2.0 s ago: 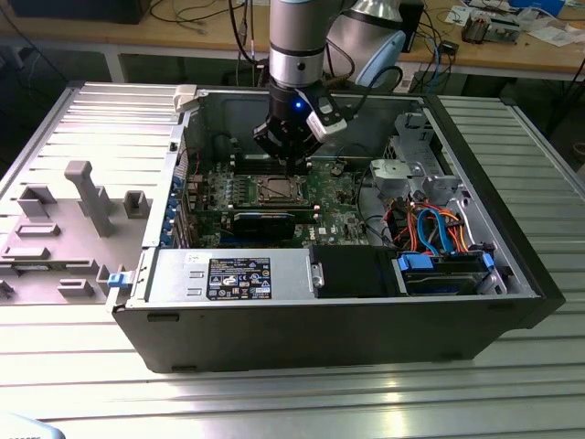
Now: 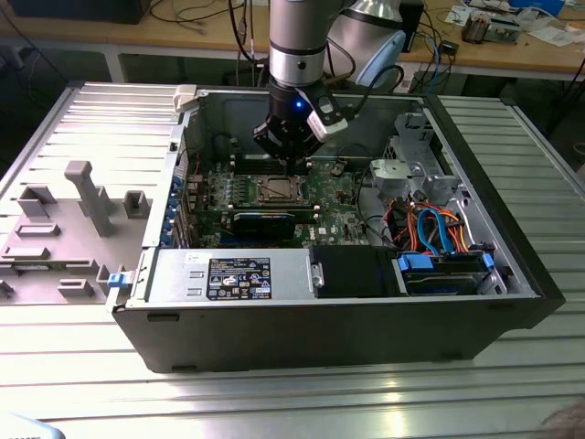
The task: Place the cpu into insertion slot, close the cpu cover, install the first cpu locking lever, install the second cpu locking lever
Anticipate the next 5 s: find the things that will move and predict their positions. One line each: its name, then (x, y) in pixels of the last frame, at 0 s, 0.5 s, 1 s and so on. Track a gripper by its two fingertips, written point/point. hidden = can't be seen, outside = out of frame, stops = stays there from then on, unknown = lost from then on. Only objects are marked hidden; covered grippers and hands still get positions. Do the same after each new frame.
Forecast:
gripper: (290, 174)/(290, 174) (290, 177)/(290, 177) (290, 180)/(290, 180) (291, 183)/(290, 183) (291, 186)/(291, 186) (291, 189)/(291, 189) (291, 191)/(291, 191) (292, 193)/(291, 193) (292, 196)/(291, 196) stops

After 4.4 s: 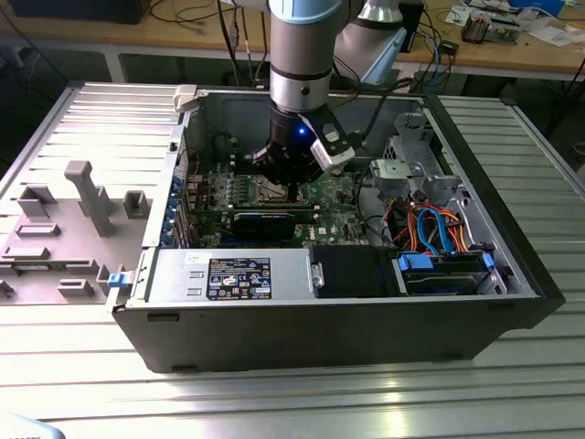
gripper: (292, 199)/(292, 199) (292, 199)/(292, 199) (292, 198)/(292, 198) (292, 197)/(291, 197) (292, 196)/(291, 196) (291, 192)/(291, 192) (291, 188)/(291, 188) (291, 183)/(291, 183) (291, 180)/(291, 180) (291, 175)/(290, 175) (291, 171)/(290, 171)

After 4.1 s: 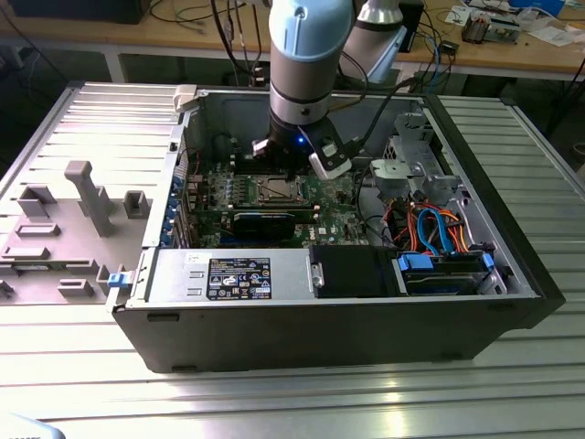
gripper: (291, 178)/(290, 178) (291, 174)/(290, 174) (291, 170)/(290, 170) (290, 168)/(290, 168) (290, 167)/(290, 167) (291, 174)/(290, 174) (291, 177)/(290, 177) (291, 178)/(291, 178) (291, 181)/(291, 181) (292, 185)/(291, 185) (292, 192)/(291, 192)

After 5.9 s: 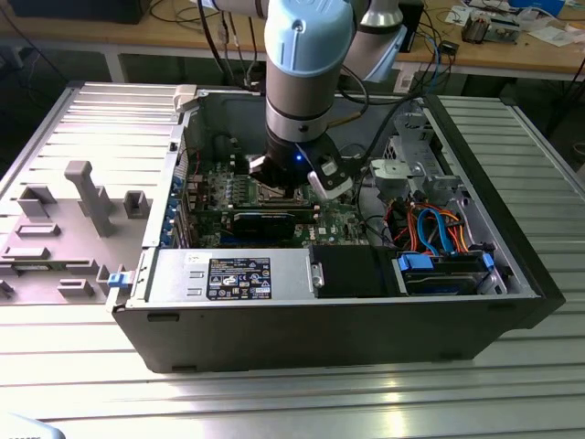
metal cpu locking lever: (294, 193) (292, 193) (291, 194) (288, 195) (284, 197) (283, 198) (280, 199) (278, 201) stops
gripper: (289, 195)/(289, 195) (286, 195)/(286, 195) (283, 196)/(282, 196) (278, 197)/(277, 197) (272, 199)/(271, 200) (270, 201)/(270, 201) (266, 202)/(265, 202) (261, 201)/(261, 201) (257, 200)/(257, 200) stops

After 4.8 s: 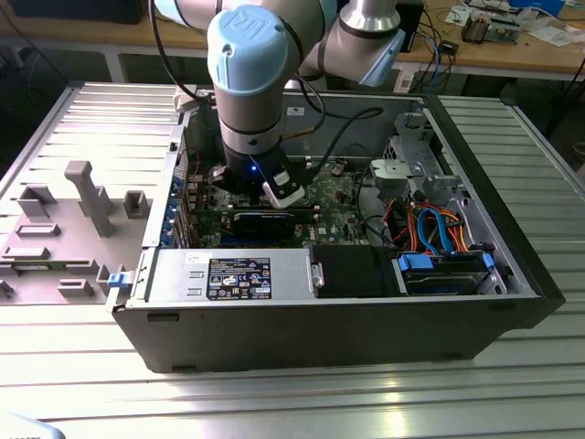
gripper: (256, 202)/(256, 202) (256, 202)/(256, 202) (256, 202)/(256, 202) (256, 203)/(256, 203) (257, 203)/(256, 203) (260, 201)/(260, 201) (267, 199)/(266, 199) (273, 197)/(272, 197) (275, 200)/(274, 200) (275, 206)/(274, 206) (279, 202)/(278, 202)

